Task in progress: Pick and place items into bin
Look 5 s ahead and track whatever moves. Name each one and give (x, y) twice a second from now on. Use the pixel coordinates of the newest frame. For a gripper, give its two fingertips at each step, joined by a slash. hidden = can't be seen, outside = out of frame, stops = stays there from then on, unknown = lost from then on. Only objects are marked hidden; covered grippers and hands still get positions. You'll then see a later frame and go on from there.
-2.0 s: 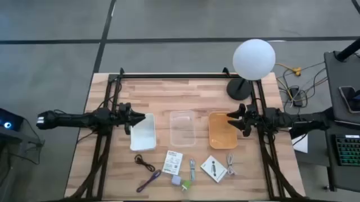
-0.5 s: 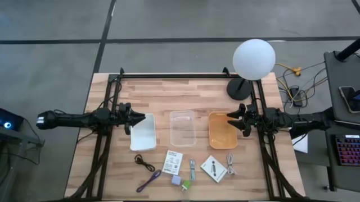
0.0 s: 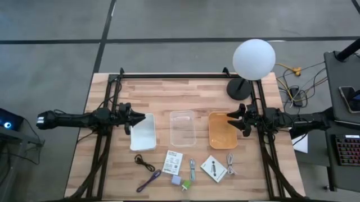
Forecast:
robot's left gripper: (145, 116)/(145, 118) (145, 116)/(145, 118) (145, 116)/(145, 118) (145, 114)/(145, 116) (141, 107)/(140, 108) (135, 102)/(134, 103) (133, 94)/(132, 96) (149, 104)/(149, 105) (155, 109)/(155, 110) (153, 113)/(154, 115) (152, 117)/(152, 120)
robot's right gripper: (227, 121)/(226, 115) (227, 121)/(226, 116) (227, 121)/(226, 116) (228, 119)/(227, 113) (240, 100)/(237, 96) (247, 92)/(243, 91) (233, 96)/(232, 95) (234, 109)/(239, 106) (239, 139)/(245, 136) (232, 168)/(240, 166) (227, 174)/(235, 172)

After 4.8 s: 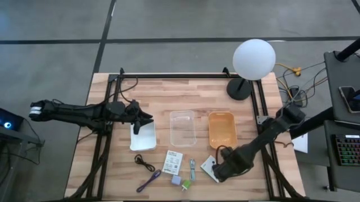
white coiled cable: hidden hidden hidden hidden (198, 130) (184, 114) (181, 114) (168, 116) (156, 118) (147, 134) (145, 138)
robot's left gripper: (152, 116)/(153, 119) (152, 117)/(152, 119) (152, 117)/(152, 119) (154, 114)/(154, 117) (161, 113)/(161, 118) (175, 109)/(176, 116) (180, 104)/(181, 109) (185, 105)/(186, 108) (163, 111)/(163, 111) (147, 128)/(147, 128) (150, 119)/(152, 123)
robot's right gripper: (226, 173)/(234, 170) (228, 174)/(236, 172) (230, 174)/(232, 174) (222, 166)/(223, 166) (199, 134)/(199, 134) (186, 124)/(186, 123) (186, 122)/(186, 122) (186, 122)/(187, 122) (191, 124)/(194, 120) (193, 125)/(195, 121) (194, 124)/(196, 121)

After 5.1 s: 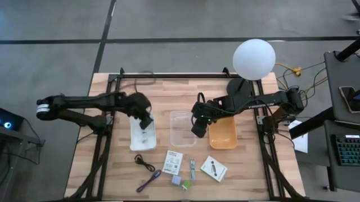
light blue cable: (192, 169) hidden hidden hidden hidden hidden (194, 170) (195, 170) (195, 170) (189, 152) (172, 128)
robot's left gripper: (151, 114)/(153, 119) (151, 122)/(151, 129) (147, 134)/(146, 139) (150, 137)/(150, 142) (150, 145)/(150, 150) (149, 145)/(148, 150) (147, 143)/(145, 148) (145, 143)/(144, 148) (145, 143)/(144, 148) (148, 136)/(147, 142) (149, 134)/(148, 140)
robot's right gripper: (195, 125)/(197, 121) (201, 137)/(198, 133) (193, 161)/(197, 158) (189, 174)/(193, 172) (192, 181)/(197, 179) (194, 176)/(200, 175) (192, 165)/(198, 165) (195, 168)/(200, 168) (195, 167)/(197, 166) (184, 150)/(184, 150) (170, 125)/(170, 125)

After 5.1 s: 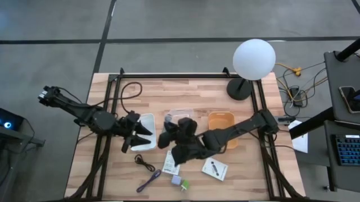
light blue cable: (168, 123) (160, 122) (160, 123) (157, 121) (154, 118) (143, 119) (143, 131) (146, 132) stops
robot's left gripper: (152, 134)/(151, 141) (157, 132)/(155, 140) (159, 126)/(158, 133) (165, 128)/(165, 135) (158, 125)/(158, 125) (146, 128)/(146, 128) (141, 142)/(144, 142) (130, 164)/(130, 169) (139, 170)/(135, 176) (149, 167)/(146, 172) (151, 163)/(149, 168)
robot's right gripper: (165, 123)/(166, 122) (158, 121)/(159, 121) (159, 123)/(160, 123) (158, 125)/(159, 125) (162, 134)/(166, 133) (174, 142)/(181, 141) (178, 142)/(185, 141) (177, 153)/(182, 147) (183, 155)/(185, 147) (186, 155)/(189, 148) (189, 156)/(192, 148)

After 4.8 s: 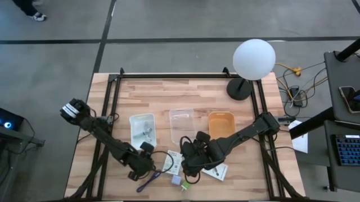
black coiled cable: (144, 163) (146, 163) (150, 156) (139, 135) (138, 132) (140, 136) stops
purple coiled cable: (149, 181) (149, 181) (149, 181) (149, 181) (149, 181) (149, 181) (149, 181) (149, 181) (149, 181) (150, 182) (148, 162)
robot's left gripper: (151, 163)/(148, 168) (149, 167)/(149, 167) (153, 165)/(153, 165) (141, 127)/(141, 127) (138, 125)/(139, 125) (139, 150)/(138, 154) (142, 167)/(143, 173) (141, 182)/(144, 187) (144, 186)/(146, 191) (146, 186)/(146, 187) (152, 177)/(152, 177)
robot's right gripper: (188, 156)/(191, 148) (190, 156)/(194, 148) (190, 156)/(194, 149) (191, 147)/(198, 144) (191, 146)/(197, 144) (192, 149)/(197, 145) (202, 165)/(206, 159) (222, 176)/(225, 171) (230, 176)/(234, 171) (230, 174)/(234, 169) (231, 171)/(235, 166)

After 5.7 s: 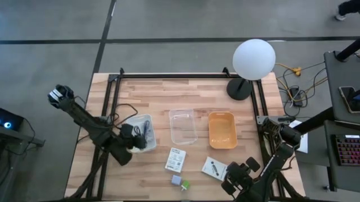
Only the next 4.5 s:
robot's left gripper: (144, 140)/(144, 140) (136, 139)/(139, 140) (122, 137)/(125, 138) (122, 135)/(122, 135) (130, 137)/(130, 137) (131, 132)/(131, 132) (154, 156)/(154, 156) (156, 179)/(156, 185) stops
robot's right gripper: (231, 170)/(235, 166) (232, 169)/(236, 165) (231, 168)/(235, 164) (232, 167)/(234, 165) (231, 166)/(233, 164) (231, 167)/(233, 165) (219, 187)/(219, 184) (201, 192)/(196, 185) (195, 191)/(188, 185) (191, 191)/(185, 184)

